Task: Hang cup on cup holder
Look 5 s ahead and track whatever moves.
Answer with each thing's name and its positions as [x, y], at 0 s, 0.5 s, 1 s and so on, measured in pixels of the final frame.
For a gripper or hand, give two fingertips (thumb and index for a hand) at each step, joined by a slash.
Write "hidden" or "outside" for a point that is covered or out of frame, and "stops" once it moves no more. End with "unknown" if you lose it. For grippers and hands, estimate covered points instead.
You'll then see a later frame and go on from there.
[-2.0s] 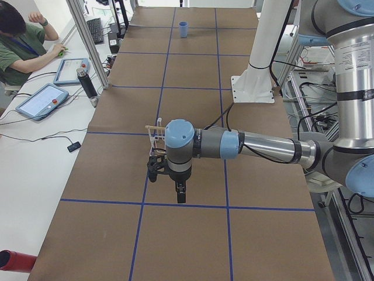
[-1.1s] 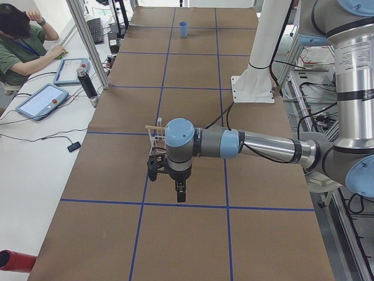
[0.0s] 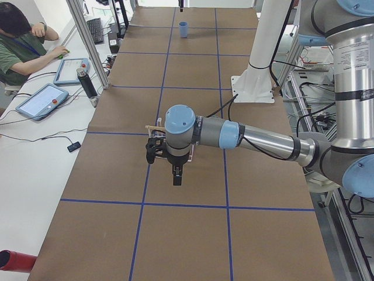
light blue cup: [183, 29] [183, 29] [183, 29] [183, 29] [180, 28] [178, 27] [175, 30] [171, 36] [184, 34] [197, 31] [207, 27]
hand on the left: [32, 28]/[30, 25] [30, 23]/[28, 19] [28, 18]/[25, 14] [27, 13]/[24, 10] [29, 13]/[26, 9] [30, 12]/[27, 8] [32, 28]/[30, 26] [35, 52]/[32, 54] [39, 53]/[36, 57] stops
hand on the right: [64, 47]/[69, 51] [65, 47]/[70, 51] [65, 47]/[70, 50] [65, 47]/[70, 50] [59, 49]/[64, 52] [54, 50]/[59, 53] [51, 51]/[55, 55] [49, 52]/[52, 56] [48, 46]/[52, 50] stops
robot's left gripper: [177, 183]/[177, 163] [175, 181]/[176, 160] [174, 181]/[176, 161] [174, 181]/[176, 161] [174, 180]/[175, 160] [166, 172]/[169, 152] [157, 154]/[161, 135] [159, 127]/[161, 109] [164, 99]/[166, 80] [174, 69]/[174, 49] [183, 47]/[180, 28]
robot's right gripper: [180, 13]/[178, 8] [181, 20]/[179, 15] [181, 23]/[179, 19] [182, 26]/[180, 22] [181, 27]/[180, 26] [176, 25]/[176, 24] [168, 25]/[168, 25] [172, 35]/[172, 35] [182, 37]/[182, 37] [197, 35]/[197, 36] [204, 32]/[204, 33]

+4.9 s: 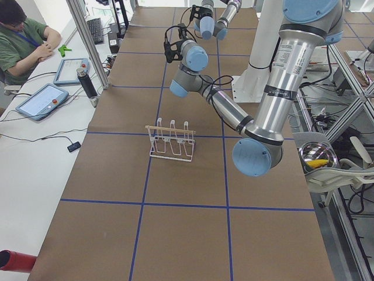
light blue cup: [207, 28] [206, 21] [207, 19] [207, 18] [208, 19] [209, 20] [209, 20] [209, 20] [209, 20] [209, 22] [200, 32]
robot's left gripper: [182, 50]/[180, 31] [190, 39]/[186, 22] [198, 38]/[193, 21] [204, 36]/[199, 19] [209, 35]/[204, 19] [210, 35]/[206, 19] [210, 34]/[206, 20] [210, 34]/[206, 21] [211, 32]/[207, 20] [211, 34]/[207, 22] [205, 39]/[202, 27]
robot's right gripper: [204, 33]/[204, 34] [204, 28]/[204, 29] [203, 26]/[203, 27] [203, 27]/[203, 28] [203, 28]/[203, 29] [205, 29]/[205, 30] [206, 30]/[206, 31] [207, 30]/[207, 31] [207, 29]/[206, 32] [205, 22]/[201, 36] [182, 21]/[179, 31]

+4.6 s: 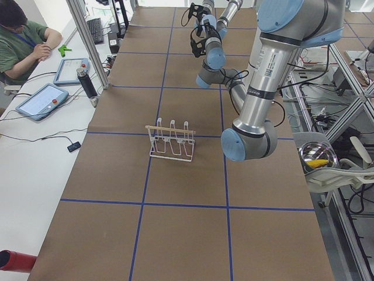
light blue cup: [209, 23] [197, 35] [184, 48] [171, 60] [166, 78] [162, 95] [158, 102] [154, 107] [152, 111] [155, 112] [157, 114]
robot's left gripper: [210, 35]/[207, 23] [202, 42]/[199, 29] [187, 53]/[186, 40] [173, 65]/[173, 52] [165, 82]/[165, 70] [160, 97]/[162, 87] [154, 106]/[155, 96] [149, 110]/[151, 101] [150, 112]/[152, 102] [152, 113]/[153, 104] [154, 115]/[156, 105]
robot's right gripper: [201, 22]/[197, 36] [174, 20]/[171, 28] [153, 16]/[151, 15] [150, 13]/[148, 7] [158, 13]/[155, 6] [165, 15]/[162, 9] stops

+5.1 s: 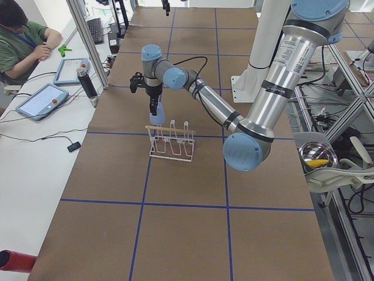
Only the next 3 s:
light blue cup: [157, 114] [159, 119] [161, 124] stops
robot's left gripper: [155, 115]/[156, 106] [157, 119]/[158, 110] [157, 123]/[160, 111] [153, 134]/[157, 120] [142, 166]/[148, 149] [144, 199]/[150, 179] [159, 214]/[162, 192]
robot's right gripper: [166, 17]/[163, 11] [166, 17]/[163, 11] [167, 17]/[164, 11] [170, 18]/[167, 12] [173, 14]/[171, 8] [177, 9]/[177, 4] [181, 9]/[181, 4]

